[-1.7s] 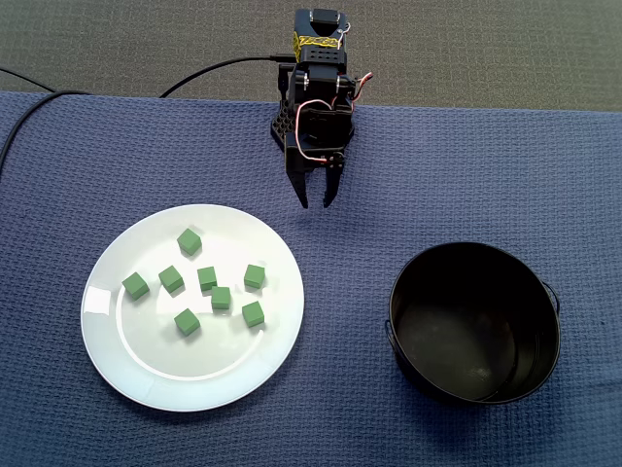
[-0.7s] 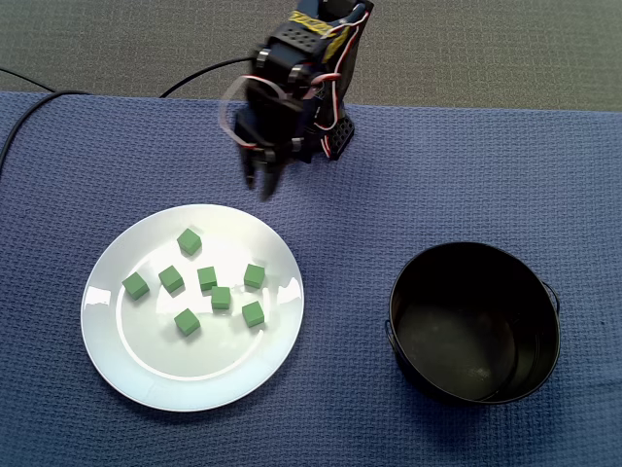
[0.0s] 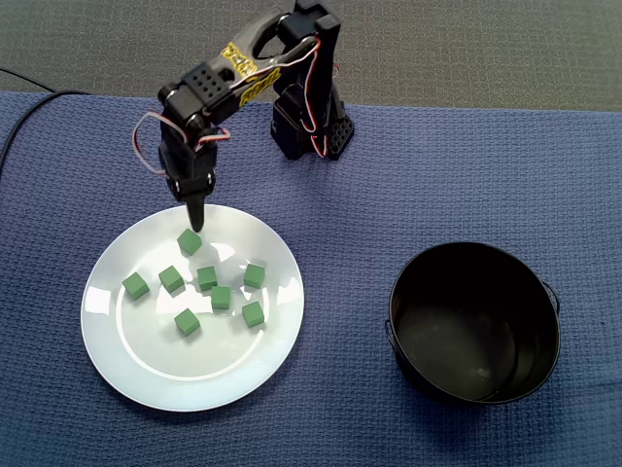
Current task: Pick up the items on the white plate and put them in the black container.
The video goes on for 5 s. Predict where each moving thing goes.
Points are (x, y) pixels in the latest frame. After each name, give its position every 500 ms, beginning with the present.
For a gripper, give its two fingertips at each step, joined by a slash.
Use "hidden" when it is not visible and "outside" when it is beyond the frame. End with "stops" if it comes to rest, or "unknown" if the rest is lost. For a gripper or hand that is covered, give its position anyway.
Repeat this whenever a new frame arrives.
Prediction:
green cube: (190, 241) (190, 241) (190, 241) (190, 241) (190, 241) (187, 240) (179, 232) (255, 223) (360, 224) (431, 283) (457, 322)
gripper: (185, 202)/(188, 219) (195, 220)/(212, 248) (180, 228)/(202, 253) (183, 227)/(205, 251) (177, 236)/(199, 258) (172, 240)/(182, 250) (174, 238)/(176, 240) (137, 225)/(139, 227) (335, 232)/(339, 231) (437, 333)/(441, 332) (449, 321)/(453, 321)

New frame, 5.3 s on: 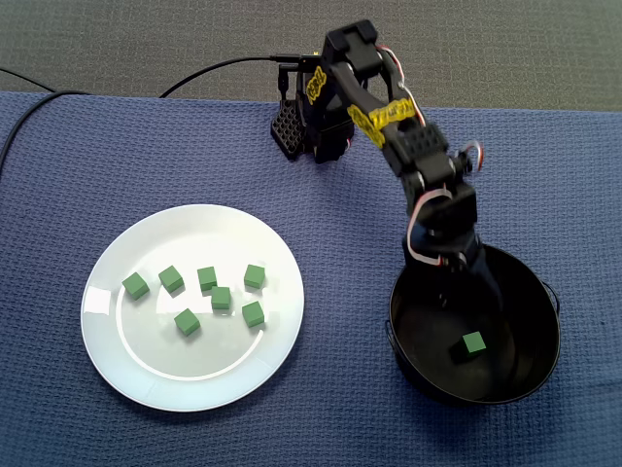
green cube: (254, 276) (254, 276) (254, 276) (254, 276) (254, 276) (251, 276) (245, 275) (282, 235) (348, 168) (465, 278) (494, 303)
gripper: (446, 310)/(476, 320) (342, 237)/(386, 247) (235, 233)/(270, 246) (229, 253)/(263, 267) (232, 272)/(264, 287) (235, 275)/(256, 285) (236, 281)/(239, 282) (186, 239)/(187, 242) (338, 185)/(342, 183) (473, 294)/(477, 294) (483, 306)/(487, 306)

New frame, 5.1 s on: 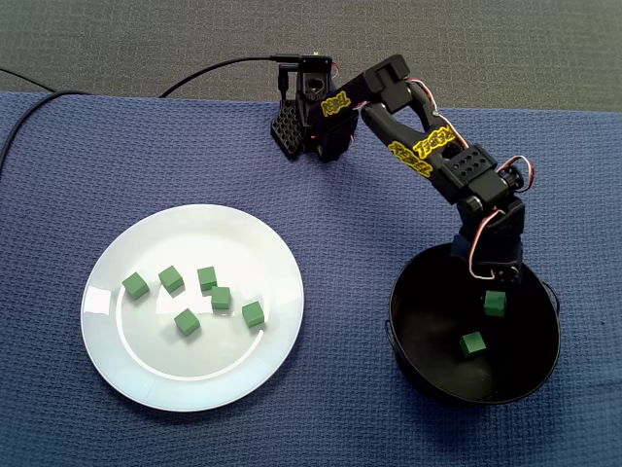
green cube: (495, 304) (502, 328) stops
green cube: (253, 314) (253, 314) (253, 314) (253, 314) (253, 314) (253, 313) (254, 313) (225, 292) (312, 223) (446, 248) (484, 297)
gripper: (484, 305)/(488, 307) (455, 275)/(487, 282) (250, 239)/(246, 260) (223, 273)/(227, 305) (227, 281)/(236, 314) (253, 293)/(265, 324) (249, 301)/(256, 320) (245, 300)/(245, 303) (239, 221)/(240, 222) (480, 250)/(484, 250) (470, 293)/(473, 295)

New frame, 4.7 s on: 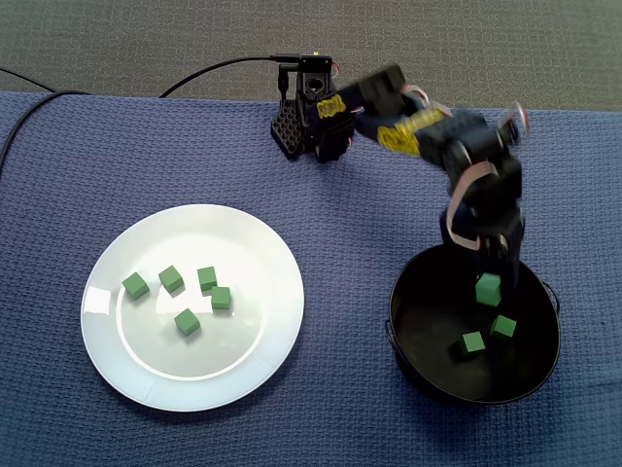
green cube: (488, 289) (481, 302) (479, 307) (482, 303) stops
green cube: (171, 278) (171, 278) (171, 278) (171, 278) (171, 278) (171, 278) (171, 278) (169, 276) (159, 266) (162, 204) (306, 214)
gripper: (480, 285)/(483, 287) (469, 293)/(472, 294) (474, 280)/(506, 297) (275, 218)/(277, 250) (164, 220)/(166, 254) (131, 239)/(139, 270) (148, 259)/(159, 287) (155, 264)/(162, 281) (157, 266)/(158, 268) (85, 197)/(85, 199) (365, 195)/(368, 195)

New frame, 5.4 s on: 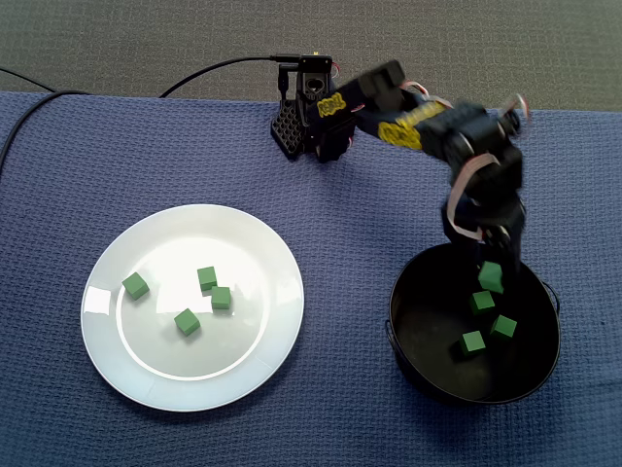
green cube: (472, 344) (474, 350) (477, 367) stops
green cube: (491, 277) (482, 306) (468, 334) stops
green cube: (187, 322) (187, 322) (187, 322) (187, 322) (187, 322) (187, 322) (182, 314) (158, 276) (133, 238) (229, 200) (382, 267)
gripper: (478, 275)/(481, 276) (475, 294)/(479, 296) (429, 259)/(474, 283) (203, 228)/(206, 269) (136, 278)/(153, 313) (156, 300)/(175, 333) (169, 313)/(186, 338) (169, 316)/(175, 325) (152, 304)/(154, 307) (278, 196)/(280, 195) (466, 295)/(469, 296)

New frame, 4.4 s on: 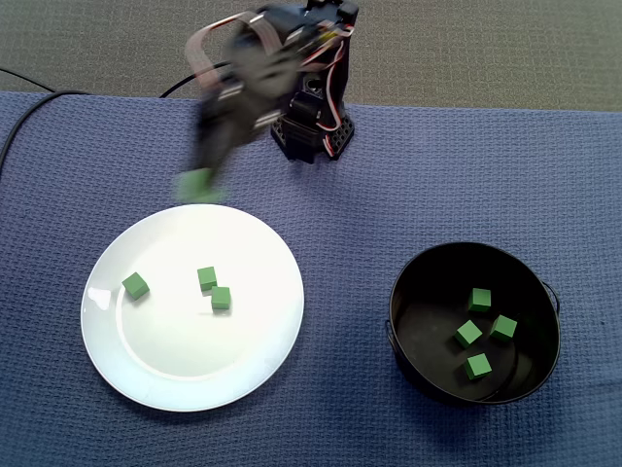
green cube: (198, 187) (352, 254) (477, 310) (487, 321) stops
gripper: (184, 198)/(186, 197) (468, 278)/(472, 279) (461, 308)/(475, 316) (353, 246)/(382, 275) (167, 195)/(144, 236) (131, 215)/(104, 251) (112, 238)/(108, 274) (111, 261)/(120, 295) (124, 269)/(135, 299) (126, 271)/(134, 291) (125, 272)/(127, 274)

